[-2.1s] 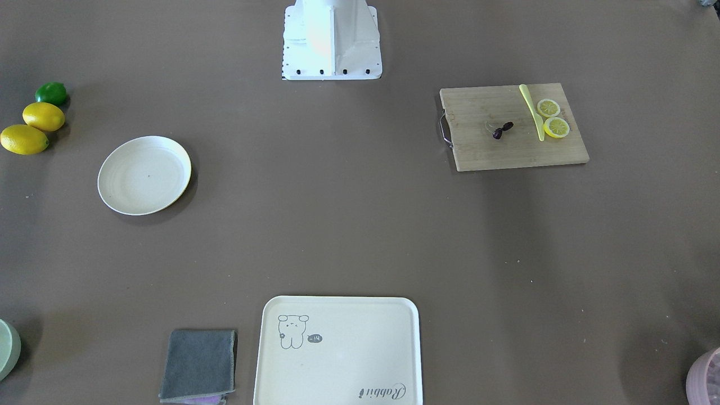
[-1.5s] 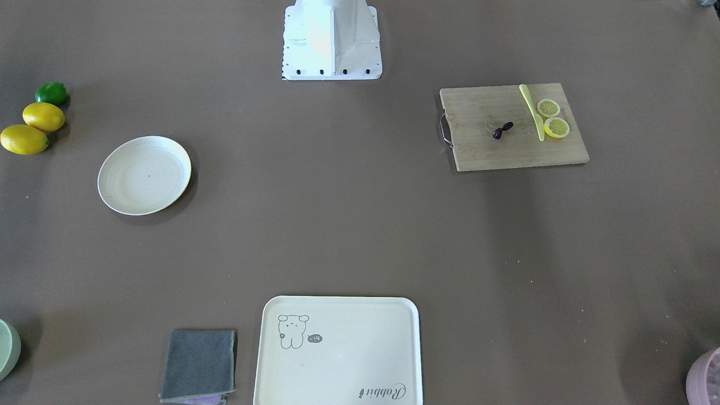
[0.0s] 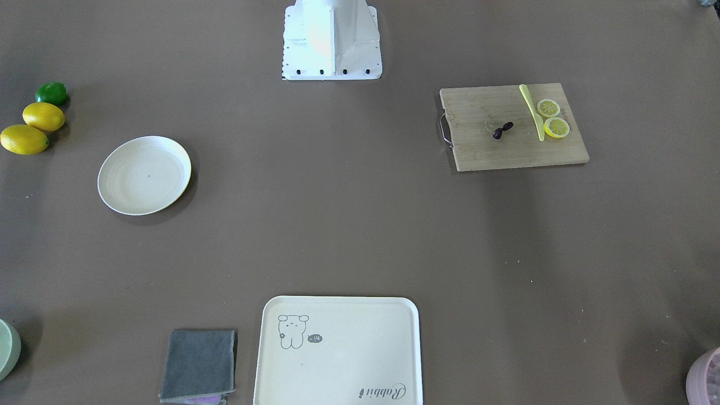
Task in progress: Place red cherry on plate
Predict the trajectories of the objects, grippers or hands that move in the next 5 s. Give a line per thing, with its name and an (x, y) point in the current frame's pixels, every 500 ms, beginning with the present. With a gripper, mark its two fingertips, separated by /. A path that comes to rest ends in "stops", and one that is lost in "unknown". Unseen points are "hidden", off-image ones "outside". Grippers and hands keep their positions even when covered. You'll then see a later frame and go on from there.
round white plate: (144, 175) (144, 175) (144, 175) (144, 175) (144, 175) (143, 175) (143, 175) (144, 175) (171, 175) (198, 175) (238, 176)
robot's right gripper: outside outside outside (25, 175)/outside (100, 185)/(61, 201) (124, 185)/(88, 200) (120, 191)/(100, 199) (116, 193)/(111, 194) (110, 188)/(108, 189) (159, 189)/(157, 190) (262, 188)/(260, 189)

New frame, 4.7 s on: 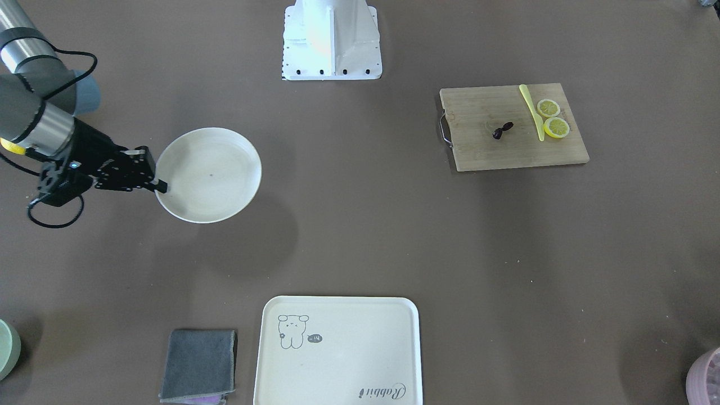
round white plate: (208, 175) (258, 177) (308, 178) (346, 179) stops
robot's left gripper: outside outside outside outside outside outside outside/(685, 157) (646, 141)/(606, 124) (579, 135)/(545, 114) (526, 130)/(498, 107) (520, 134)/(493, 111)
robot's right gripper: (203, 191)/(201, 192) (291, 183)/(289, 184) (311, 181)/(309, 182) (308, 185)/(306, 185) (315, 183)/(296, 188) (294, 183)/(256, 192) (198, 197)/(155, 207) (97, 206)/(52, 218) (49, 206)/(4, 215) (25, 208)/outside (17, 207)/outside

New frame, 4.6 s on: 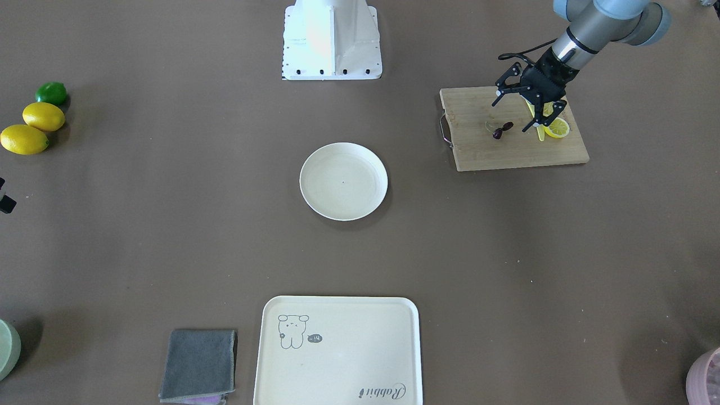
dark red cherry with stem: (507, 126) (507, 126) (507, 126) (507, 126) (507, 127) (500, 133) (493, 139) (474, 150) (395, 168) (373, 168) (351, 168)
dark red cherry: (497, 134) (497, 134) (497, 134) (497, 134) (496, 135) (490, 143) (483, 150) (463, 164) (395, 197) (399, 208) (404, 220)
robot's left gripper: (523, 130)/(496, 107) (520, 135)/(494, 113) (522, 140)/(499, 119) (518, 138)/(500, 122) (514, 135)/(503, 125) (510, 126)/(507, 124) (517, 125)/(514, 123) (467, 156)/(463, 153) (381, 166)/(378, 164) (344, 153)/(340, 151) (344, 153)/(340, 151)
robot's right gripper: (23, 208)/outside (17, 207)/outside (16, 207)/outside (15, 208)/outside (13, 208)/outside (10, 209)/outside stops

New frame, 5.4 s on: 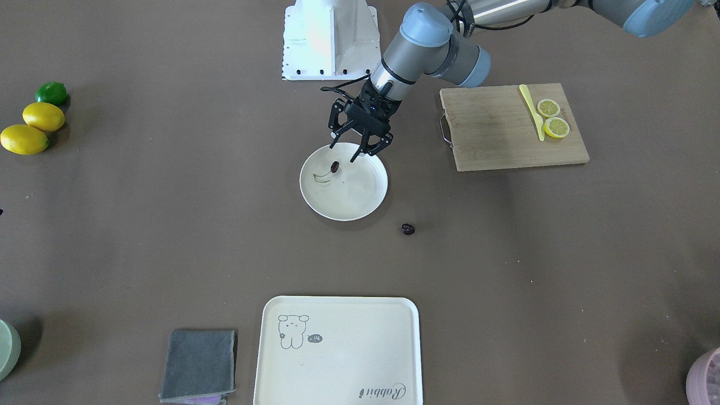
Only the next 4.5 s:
robot's left gripper: (358, 162)/(333, 145) (365, 164)/(332, 142) (409, 185)/(374, 165) (550, 217)/(507, 198) (702, 224)/(650, 212) outside outside outside outside outside
robot's right gripper: (10, 216)/outside (10, 216)/outside (2, 216)/outside outside outside outside outside stops

